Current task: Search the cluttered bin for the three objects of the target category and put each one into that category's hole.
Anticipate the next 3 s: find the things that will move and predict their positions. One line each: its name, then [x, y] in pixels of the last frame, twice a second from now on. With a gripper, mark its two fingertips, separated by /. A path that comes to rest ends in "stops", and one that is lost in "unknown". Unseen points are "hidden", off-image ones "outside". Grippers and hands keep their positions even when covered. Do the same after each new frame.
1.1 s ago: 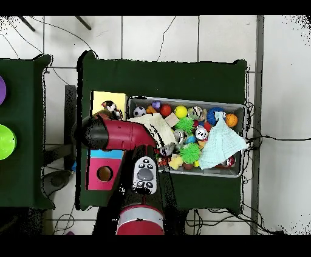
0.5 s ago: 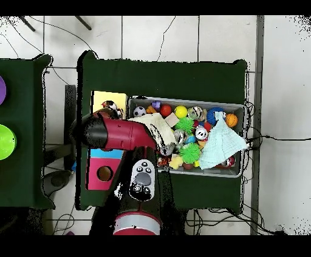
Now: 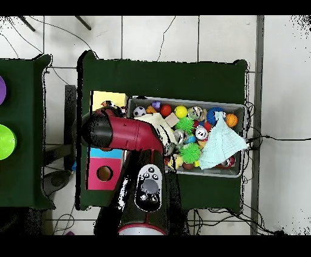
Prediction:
gripper: [117, 108]/[117, 108] [118, 106]/[118, 106] [116, 102]/[116, 102] [112, 109]/[112, 109] [109, 112]/[109, 112] stops

